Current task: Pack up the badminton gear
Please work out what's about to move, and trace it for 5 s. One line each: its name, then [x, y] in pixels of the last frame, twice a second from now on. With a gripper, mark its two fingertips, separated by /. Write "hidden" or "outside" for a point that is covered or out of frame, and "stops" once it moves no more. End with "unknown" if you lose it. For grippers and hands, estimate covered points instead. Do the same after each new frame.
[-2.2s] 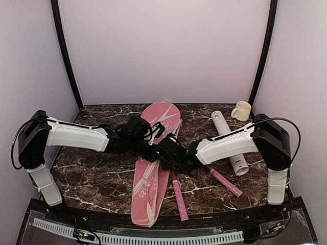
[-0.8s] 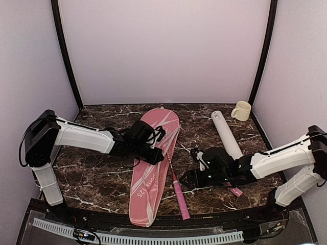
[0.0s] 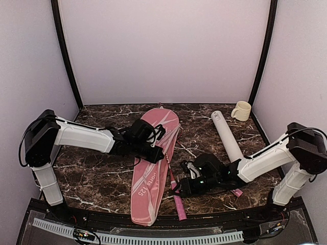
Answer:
pink racket bag: [154, 161] [153, 161] [153, 161] [155, 161] [158, 160] [161, 158] [162, 157] [162, 154] [160, 153] [159, 155] [159, 157]
pink-handled badminton racket: [168, 161] [167, 161] [167, 161] [167, 160] [168, 157] [168, 156] [168, 154] [166, 153] [165, 152] [165, 152] [166, 155]
robot's left gripper: [162, 156]/[163, 157] [153, 163]/[163, 166] [148, 182]/[158, 186] [153, 184]/[156, 185] [167, 178]/[167, 178] [171, 174]/[172, 174] [173, 171]/[174, 171] [172, 166]/[173, 166] [170, 167]/[170, 167] [170, 171]/[170, 171] [170, 176]/[170, 176]
robot's right gripper: [172, 193]/[179, 193] [173, 193]/[177, 194] [173, 193]/[177, 194] [173, 192]/[177, 192] [174, 182]/[178, 183] [174, 182]/[178, 183] [174, 183]/[178, 183] [172, 181]/[176, 182] [171, 180]/[174, 181] [172, 179]/[176, 180] [169, 168]/[176, 170]

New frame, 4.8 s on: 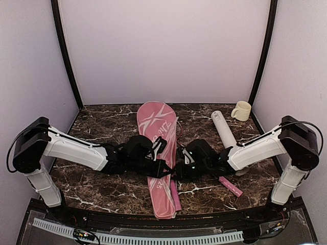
pink racket bag: [160, 156] [158, 159] [158, 160] [157, 161] [156, 161] [159, 158] [169, 159] stops
pink-handled badminton racket: [166, 153] [165, 158] [165, 160] [165, 160] [164, 160] [165, 158] [173, 161] [173, 162] [173, 162] [172, 161] [170, 159]
robot's left gripper: [171, 172]/[171, 172] [166, 176]/[166, 176] [163, 176]/[163, 176] [162, 176]/[163, 176] [161, 176]/[161, 176] [158, 174]/[158, 174] [153, 170]/[154, 171] [148, 171]/[166, 181] [147, 183]/[165, 195] [144, 183]/[160, 194] [148, 185]/[154, 189]
robot's right gripper: [169, 176]/[174, 177] [173, 158]/[183, 160] [177, 168]/[187, 169] [171, 157]/[180, 158] [171, 148]/[176, 148] [177, 140]/[177, 140] [189, 147]/[189, 148] stops

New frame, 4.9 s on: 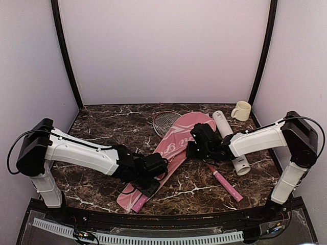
pink racket bag: [168, 158] [167, 155] [170, 149] stops
pink-handled badminton racket: [170, 160] [169, 157] [171, 150] [173, 148] [173, 148] [172, 148] [173, 148] [173, 148] hidden hidden hidden
robot's left gripper: [148, 186]/[154, 190] [146, 181]/[151, 185] [150, 171]/[155, 173] [153, 171]/[159, 172] [153, 170]/[159, 171] [151, 169]/[157, 171] [151, 168]/[156, 170] [149, 169]/[154, 172] [143, 166]/[157, 173] [140, 172]/[153, 179] [140, 174]/[152, 181]
robot's right gripper: [189, 149]/[189, 149] [184, 147]/[189, 148] [170, 157]/[182, 159] [163, 174]/[175, 175] [158, 175]/[168, 176] [159, 175]/[160, 175] stops

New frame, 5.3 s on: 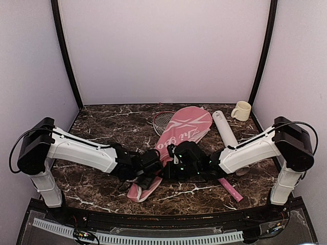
pink racket bag: [172, 149] [172, 149] [172, 149] [173, 150] [165, 150] [152, 150] [150, 150] [149, 150] [148, 150] [148, 149] [146, 148]
pink-handled badminton racket: [197, 155] [197, 155] [197, 155] [197, 155] [197, 155] [197, 155] [197, 155] [197, 155] [197, 155] [199, 155] [206, 153]
robot's left gripper: [137, 173]/[149, 180] [136, 171]/[151, 179] [152, 158]/[165, 165] [156, 163]/[161, 166] [148, 161]/[149, 162] [141, 162]/[142, 162] [141, 161]/[141, 161] [140, 160]/[141, 160] [140, 160]/[141, 160] [139, 160]/[140, 160] [135, 157]/[136, 157]
robot's right gripper: [159, 175]/[159, 175] [160, 175]/[160, 176] [161, 176]/[162, 176] [163, 177]/[163, 177] [160, 175]/[160, 175] [159, 168]/[169, 167] [183, 151]/[201, 148] [198, 157]/[212, 155] [200, 159]/[204, 158] [200, 158]/[201, 158] [208, 152]/[208, 152]

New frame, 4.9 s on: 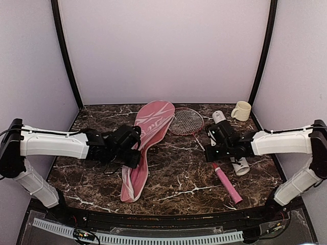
pink racket bag: [147, 148] [143, 146] [140, 145] [141, 145] [146, 149] [152, 153] [156, 155] [157, 153] stops
pink-handled badminton racket: [205, 153] [213, 157] [209, 167] [202, 173] [190, 166] [180, 160] [173, 156] [170, 152] stops
robot's left gripper: [135, 157]/[136, 157] [130, 155]/[131, 155] [127, 152]/[127, 152] [128, 152]/[129, 153] [136, 155]/[136, 156] [149, 164]/[149, 165] [155, 168]/[156, 168] [154, 165]/[155, 166] [152, 163]/[153, 163] stops
robot's right gripper: [206, 153]/[207, 153] [214, 157]/[215, 157] [213, 171]/[214, 171] [206, 176]/[207, 176] [193, 172]/[193, 172] [179, 162]/[180, 162] [173, 156]/[173, 156] [171, 151]/[172, 151] [173, 148]/[186, 148] [188, 163]/[200, 163] [186, 187]/[195, 188]

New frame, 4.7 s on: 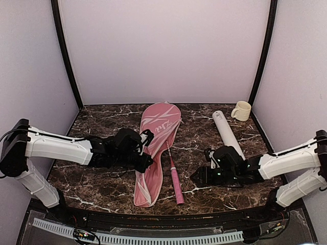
pink racket bag: [155, 151] [155, 151] [155, 151] [155, 151] [155, 151] [155, 151] [151, 151] [146, 151] [145, 151] [145, 151] [143, 151]
pink-handled badminton racket: [169, 152] [169, 152] [168, 152] [168, 152] [167, 152] [165, 151] [158, 149] [150, 150] [150, 149] stops
robot's right gripper: [191, 177]/[201, 178] [181, 187]/[190, 188] [177, 187]/[184, 188] [173, 187]/[177, 188] [171, 187]/[176, 189] [170, 188]/[174, 189] [164, 179]/[168, 180] [160, 180]/[163, 181] stops

